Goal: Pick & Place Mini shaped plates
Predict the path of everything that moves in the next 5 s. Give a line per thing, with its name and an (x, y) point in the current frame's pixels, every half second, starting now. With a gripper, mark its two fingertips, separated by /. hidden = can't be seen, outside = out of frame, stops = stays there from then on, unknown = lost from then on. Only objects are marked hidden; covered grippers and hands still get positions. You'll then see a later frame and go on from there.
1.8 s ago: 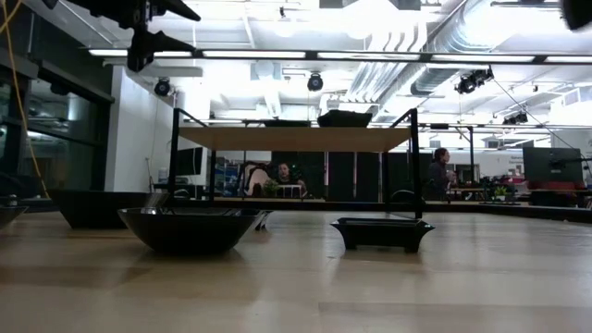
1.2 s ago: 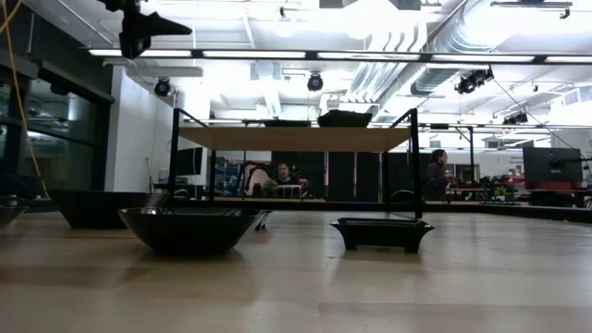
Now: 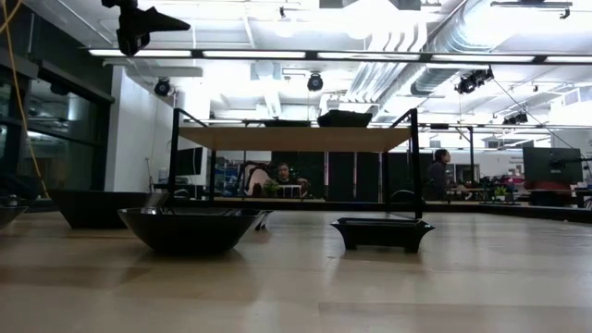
black square mini plate: hidden hidden hidden (341, 20) (331, 30) (321, 39) (312, 30) (303, 21) (299, 18) (297, 18) (291, 22)
robot's left gripper: (190, 21)/outside (190, 21)/outside (193, 20)/outside (216, 23)/outside (238, 42)/(248, 21) (250, 35)/(266, 24) (265, 27)/(285, 22) (268, 24)/(287, 18) (278, 21)/(284, 19) (283, 19)/(283, 19) (278, 21)/(278, 21)
robot's right gripper: outside outside (499, 85)/(499, 85) (361, 28)/(361, 28) (339, 50)/(339, 50) (333, 42)/(333, 42) (318, 19)/(318, 19) (313, 16)/(313, 16) (313, 16)/(313, 16) (312, 16)/(313, 16) (310, 18)/(318, 19)

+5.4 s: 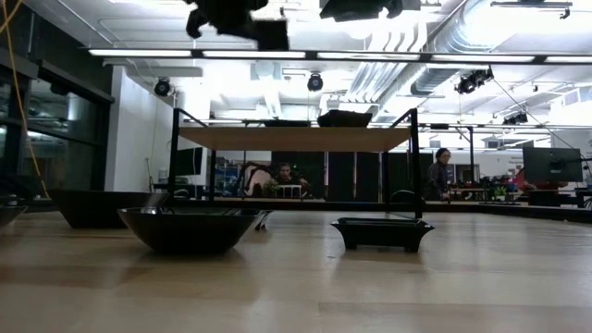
black square mini plate: (272, 35) (251, 76) (245, 87) (240, 99) (234, 114) (237, 117) (239, 118) (239, 122) (237, 124) stops
robot's left gripper: (259, 35)/(259, 35) (239, 76)/(239, 76) (224, 95)/(224, 95) (222, 104)/(222, 104) (221, 109)/(221, 109) (224, 113)/(224, 113) (225, 114)/(225, 114) (227, 118)/(227, 118) (226, 119)/(227, 119) (223, 122)/(230, 117) (221, 109)/(229, 103)
robot's right gripper: (319, 17)/(332, 20) (326, 28)/(338, 31) (326, 29)/(338, 32) (327, 31)/(338, 34) (328, 35)/(339, 37) (326, 40)/(336, 44) stops

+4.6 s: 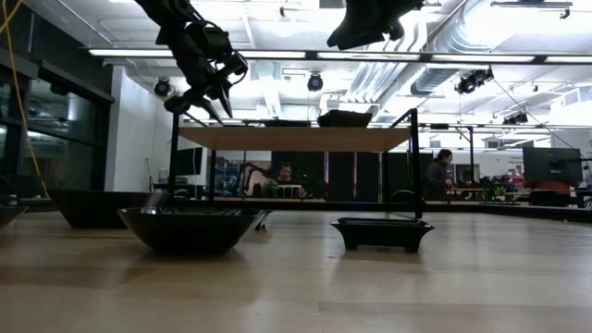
robot's left gripper: (222, 122)/(230, 117) (221, 102)/(229, 96) (223, 54)/(230, 47) (211, 25)/(216, 13) (181, 6)/outside (175, 14)/outside (171, 12)/outside (168, 9)/outside (168, 9)/outside (168, 11)/outside (167, 14)/outside
robot's right gripper: (328, 45)/(338, 48) (332, 41)/(341, 45) (348, 33)/(353, 42) (363, 30)/(366, 45) (400, 37)/(400, 61) (429, 28)/(436, 60) (462, 82)/(486, 107) (453, 143)/(488, 167) (425, 195)/(468, 223) (404, 203)/(439, 226) (399, 222)/(428, 241)

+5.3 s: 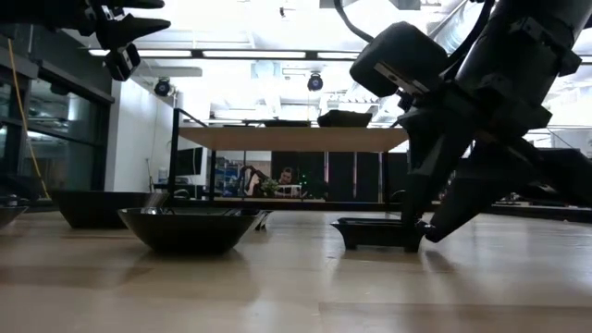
black square mini plate: (382, 234) (394, 236) (379, 178) (335, 80) (315, 36) (306, 23) stops
robot's left gripper: (167, 14)/outside (167, 15)/outside (168, 14)/outside (180, 11)/outside (212, 18)/(212, 5) (237, 32)/(242, 16) (267, 28)/(283, 15) (280, 28)/(300, 20) (284, 29)/(294, 25) stops
robot's right gripper: (404, 226)/(426, 239) (419, 234)/(420, 235) (399, 170)/(400, 170) (354, 78)/(354, 78) (329, 32)/(329, 32) (318, 23)/(318, 23) (315, 16)/(315, 16) (319, 20)/(319, 20) stops

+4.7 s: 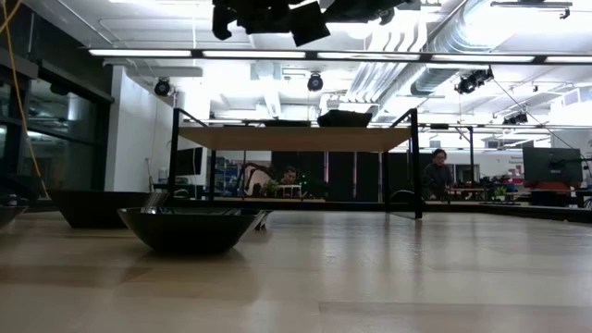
black square mini plate: (308, 23) (308, 24) (304, 26) (291, 35) (255, 49) (238, 87) (238, 99) (239, 109) (239, 118) (237, 122) (238, 124)
robot's left gripper: (289, 27)/(294, 24) (287, 28)/(291, 26) (288, 31)/(288, 31) (278, 33)/(278, 33) (239, 47)/(239, 47) (225, 84)/(225, 84) (226, 92)/(226, 92) (231, 107)/(231, 107) (226, 114)/(226, 114) stops
robot's right gripper: (319, 20)/(319, 20) (319, 20)/(319, 20) (317, 19)/(318, 20) (318, 22)/(327, 23) (355, 24)/(365, 28) (367, 28)/(377, 33) (368, 39)/(377, 45) (373, 51)/(381, 56) (374, 55)/(381, 60) stops

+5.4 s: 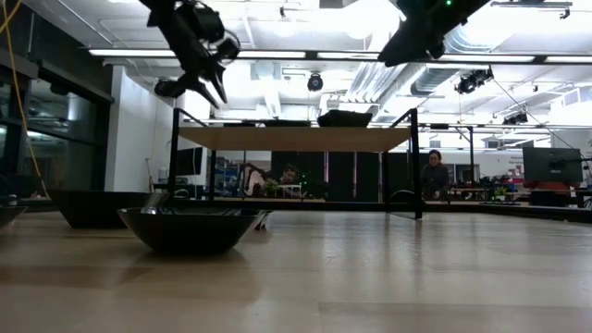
robot's left gripper: (219, 108)/(226, 103) (224, 52)/(229, 47) (202, 18)/(204, 9) outside outside outside stops
robot's right gripper: (377, 60)/(384, 65) (384, 69)/(393, 78) (382, 42)/(392, 58) (354, 85)/(375, 106) (291, 168)/(318, 192) (274, 172)/(299, 198) (252, 180)/(276, 206) (255, 186)/(282, 210) (229, 200)/(258, 225) (244, 208)/(269, 225) (253, 214)/(264, 221)

